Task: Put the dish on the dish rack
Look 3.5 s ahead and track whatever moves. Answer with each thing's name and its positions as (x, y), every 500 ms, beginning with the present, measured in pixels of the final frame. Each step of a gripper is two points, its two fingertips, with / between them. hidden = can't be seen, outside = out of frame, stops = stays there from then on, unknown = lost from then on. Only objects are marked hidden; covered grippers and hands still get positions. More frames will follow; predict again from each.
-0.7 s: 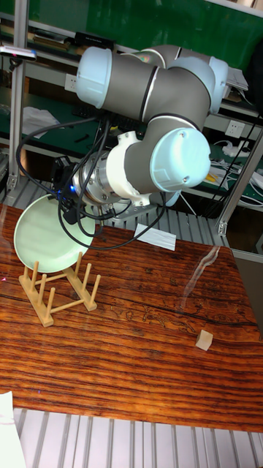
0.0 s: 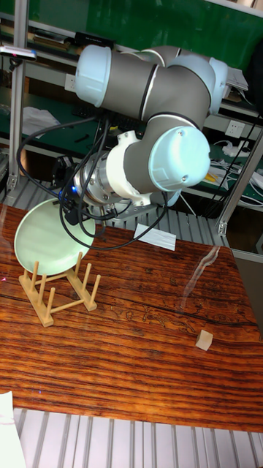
pale green dish: (55, 236) (54, 242) (54, 247) (54, 250) (54, 253) stops
black robot gripper: (54, 203)/(53, 190) (57, 210)/(56, 195) (60, 216)/(60, 200) (67, 224)/(66, 210) (74, 233)/(72, 220) (106, 239)/(104, 231) (139, 246)/(136, 242) (159, 250)/(156, 249)

